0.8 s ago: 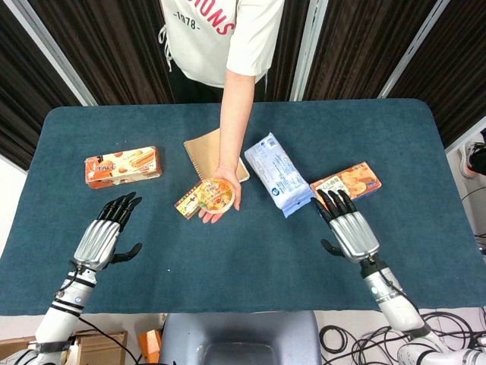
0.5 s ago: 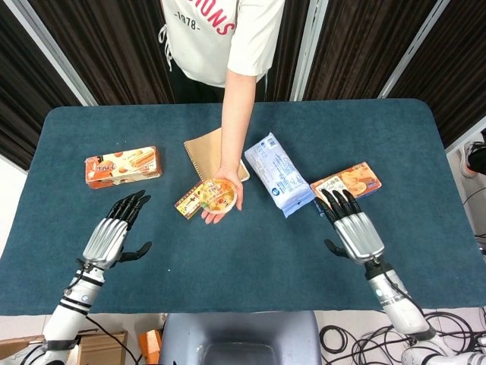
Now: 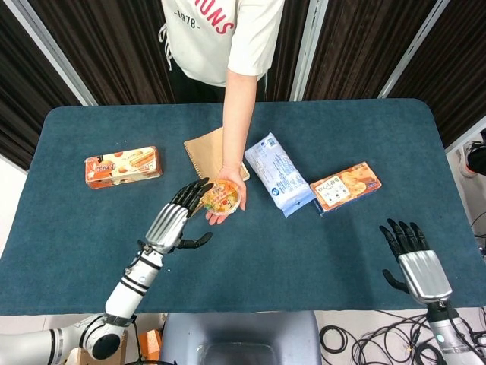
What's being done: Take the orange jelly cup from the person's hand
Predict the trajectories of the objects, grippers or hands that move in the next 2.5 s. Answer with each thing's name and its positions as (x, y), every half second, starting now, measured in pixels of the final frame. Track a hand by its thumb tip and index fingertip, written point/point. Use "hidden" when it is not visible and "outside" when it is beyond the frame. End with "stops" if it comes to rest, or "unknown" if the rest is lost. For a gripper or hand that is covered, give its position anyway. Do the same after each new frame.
orange jelly cup: (221, 197) (221, 198) (225, 201) (163, 199) (114, 202) (119, 220)
left robot hand: (211, 234)/(213, 185) (229, 216)/(230, 169) (232, 218)/(238, 188) (174, 214)/(174, 185) (127, 216)/(123, 188) (126, 237)/(127, 212)
right robot hand: (384, 271)/(380, 227) (393, 273)/(391, 228) (399, 271)/(399, 226) (395, 273)/(394, 228) (390, 275)/(387, 231) (384, 276)/(379, 233)
human hand: (243, 210)/(219, 224) (242, 209)/(218, 224) (248, 208)/(223, 223) (251, 207)/(225, 223) stops

